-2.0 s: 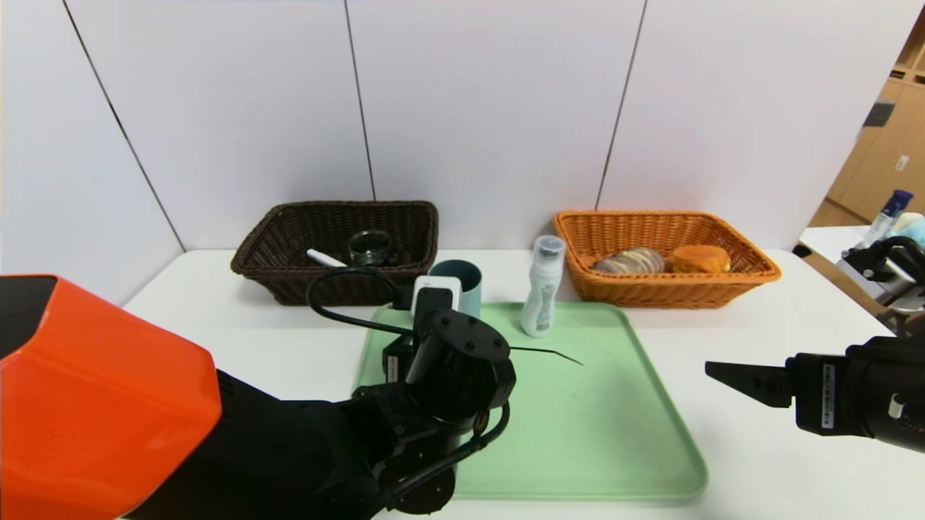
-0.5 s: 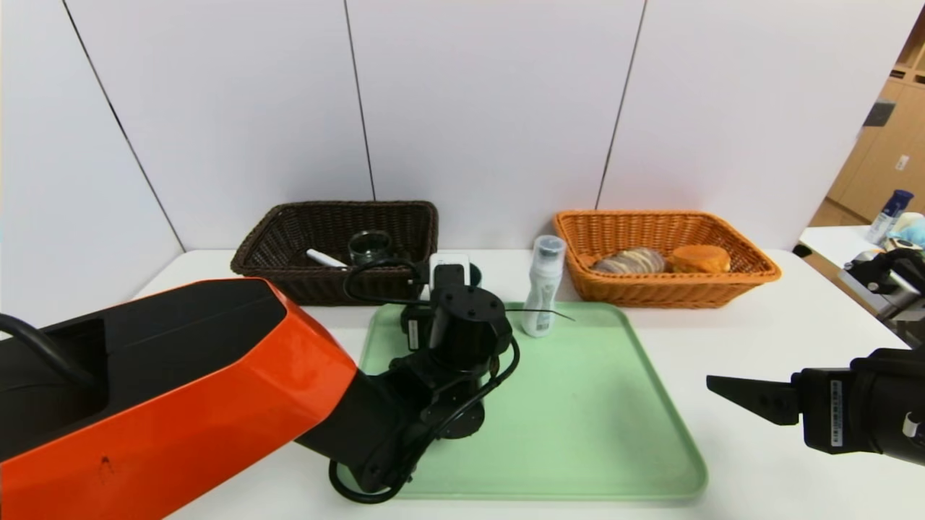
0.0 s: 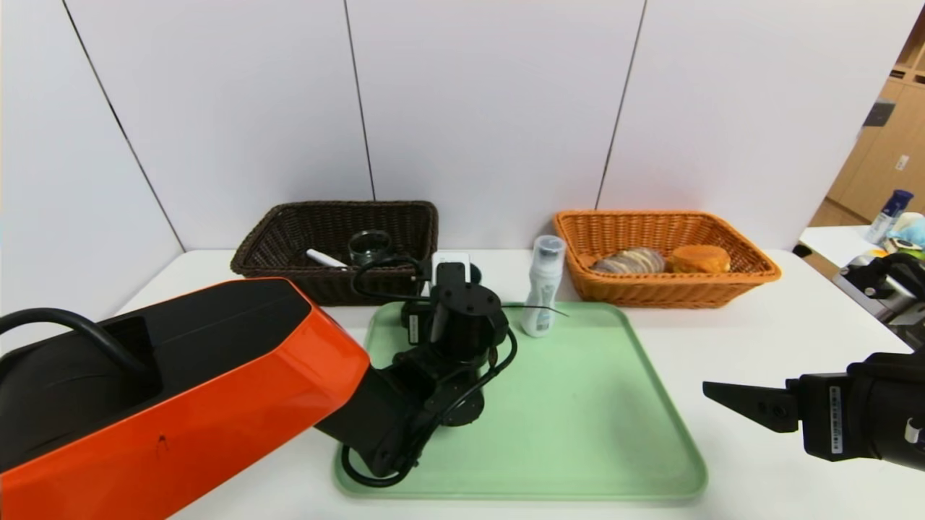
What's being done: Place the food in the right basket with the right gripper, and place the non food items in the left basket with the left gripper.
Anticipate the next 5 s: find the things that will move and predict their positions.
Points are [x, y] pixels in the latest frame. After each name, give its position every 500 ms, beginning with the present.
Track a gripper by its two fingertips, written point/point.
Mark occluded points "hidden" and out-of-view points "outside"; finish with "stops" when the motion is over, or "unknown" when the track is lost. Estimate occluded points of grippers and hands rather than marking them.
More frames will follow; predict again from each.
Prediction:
teal cup: [455, 292] [455, 292] [454, 291] [434, 269] [361, 213] [282, 195] [290, 204] [300, 214] [302, 225] [301, 240] [298, 243]
robot's left gripper: [422, 294]/[484, 294] [428, 293]/[479, 293] [429, 291]/[472, 291] [426, 288]/[473, 291] [351, 199]/[405, 197] [238, 193]/[287, 184] [272, 207]/[312, 198] [283, 219]/[322, 211] [286, 222]/[324, 214] [284, 224]/[332, 215] [308, 183]/[370, 172]
robot's right gripper: [715, 391]/[792, 385] [715, 399]/[790, 389] [710, 408]/[785, 395] [719, 420]/[795, 406] [721, 422]/[797, 409] [718, 423]/[794, 410] [717, 426]/[793, 413] [717, 432]/[793, 418] stops

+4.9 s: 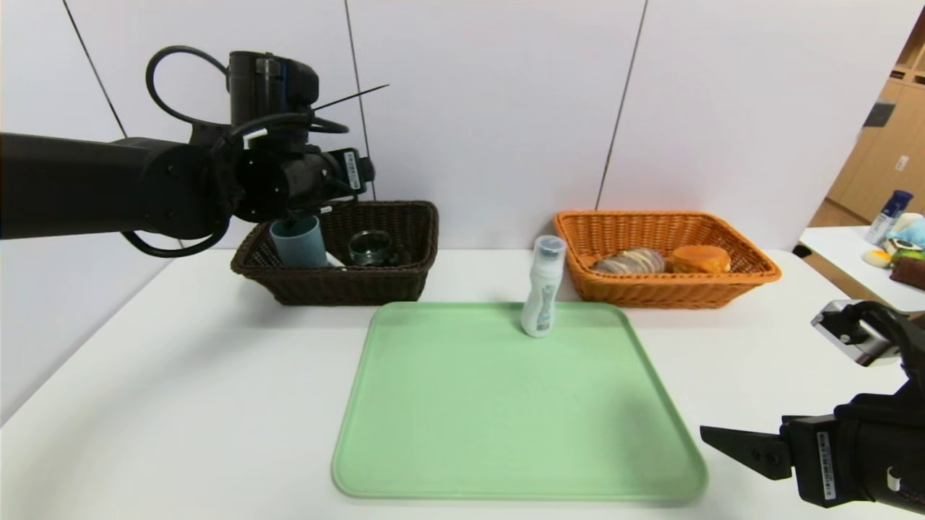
robot's left gripper: [296, 186]/[355, 175] [391, 230]/[467, 224] [456, 295]/[536, 297] [495, 318]/[575, 324] [515, 312]/[590, 315] [507, 309]/[574, 309] [511, 297]/[576, 297] [506, 293]/[568, 293] [501, 288]/[562, 288] [507, 285]/[553, 285] [519, 283]/[542, 283]
robot's right gripper: [713, 437]/[789, 423] [708, 423]/[783, 411] [700, 391]/[774, 383] [696, 392]/[770, 385] [694, 392]/[769, 385] [694, 394]/[768, 387] [694, 398]/[768, 390] stops

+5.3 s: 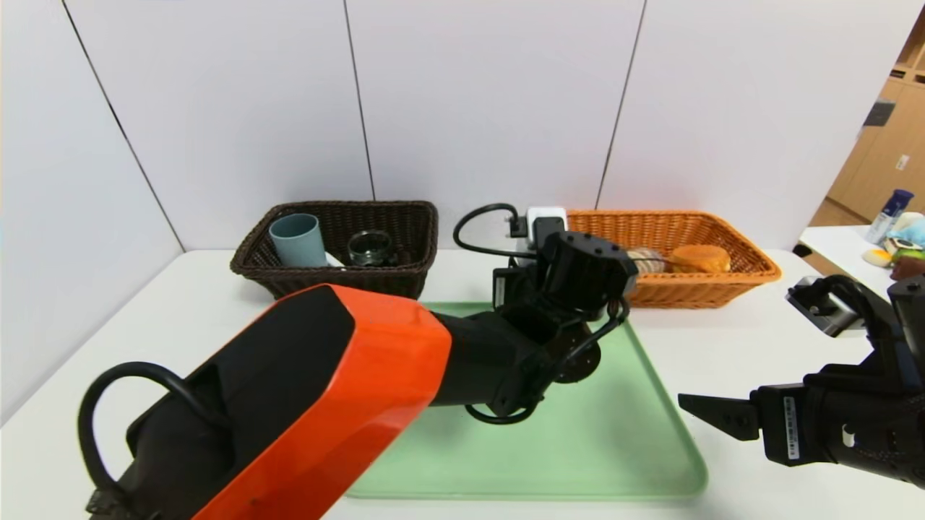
white plastic bottle: hidden hidden hidden [382, 205] [382, 220] [376, 225] [370, 226] stops
robot's left gripper: [520, 269]/[542, 269] [450, 181]/[475, 179] [344, 147]/[368, 143] [352, 185]/[373, 182] [358, 202]/[378, 199] [349, 203]/[379, 198] [330, 186]/[377, 178] [274, 178]/[349, 168] [6, 229]/[121, 239] outside outside
robot's right gripper: [690, 404]/[764, 394] [685, 409]/[759, 399] [676, 403]/[749, 394] [675, 405]/[748, 395] [676, 405]/[749, 395] [675, 409]/[748, 399] [670, 414]/[743, 400] [686, 378]/[763, 358] [776, 250]/[866, 231] outside outside

